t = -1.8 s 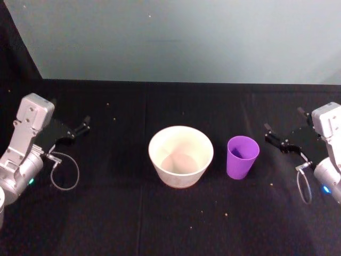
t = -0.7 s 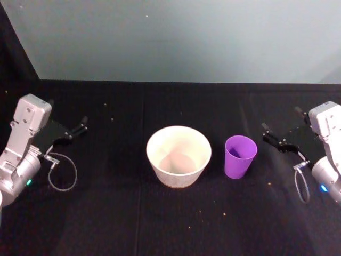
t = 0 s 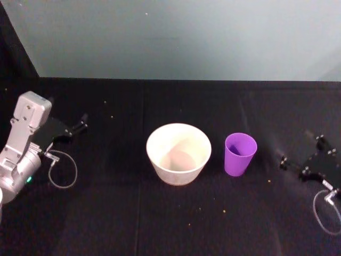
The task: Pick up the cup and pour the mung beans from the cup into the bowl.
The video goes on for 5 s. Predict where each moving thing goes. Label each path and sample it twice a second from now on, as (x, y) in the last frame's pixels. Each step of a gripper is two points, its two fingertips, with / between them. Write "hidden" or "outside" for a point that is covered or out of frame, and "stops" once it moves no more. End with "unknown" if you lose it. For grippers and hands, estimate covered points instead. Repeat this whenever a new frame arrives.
purple cup: (241, 156) (241, 156) (241, 156) (241, 156) (241, 156) (240, 156) (240, 155) (246, 142) (260, 112) (269, 97) (270, 95)
robot's right gripper: (274, 151)/(300, 133) (249, 170)/(270, 149) (235, 166)/(256, 145) (224, 161)/(245, 140) (218, 159)/(239, 138) (218, 159)/(239, 138) (220, 156)/(235, 140) (224, 146)/(240, 131) (237, 112)/(255, 97) (245, 95)/(264, 80) (245, 95)/(265, 79)

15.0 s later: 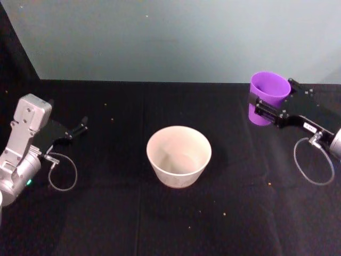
purple cup: (268, 98) (258, 114) (235, 117) (225, 113) (225, 110) (218, 122) (219, 121) (219, 120) (219, 119) (219, 116) (218, 114)
green mung beans: hidden hidden (238, 124) (232, 117) (225, 115) (215, 129) (203, 139) (191, 150) (181, 159) (179, 159) (178, 159)
robot's right gripper: (245, 95)/(264, 80) (238, 113)/(256, 97) (216, 127)/(233, 106) (213, 125)/(221, 100) (209, 120)/(210, 95) (203, 130)/(201, 107) (201, 133)/(196, 112) (204, 130)/(198, 111) (206, 127)/(198, 109) (206, 122)/(195, 107) (208, 119)/(195, 106)

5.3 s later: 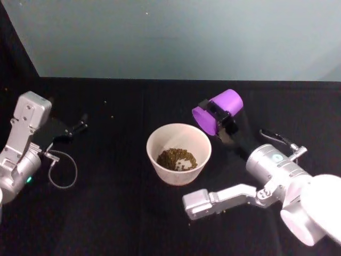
purple cup: (217, 112) (232, 120) (246, 131) (251, 148) (245, 156) (241, 159) (241, 160) stops
robot's right gripper: (206, 122)/(198, 104) (219, 122)/(230, 98) (227, 136)/(244, 115) (234, 149)/(251, 134) (225, 155)/(241, 140) (221, 159)/(237, 143) (220, 161)/(239, 142) (222, 157)/(244, 136) (251, 129)/(280, 113) (281, 120)/(315, 110) (281, 119)/(315, 110)

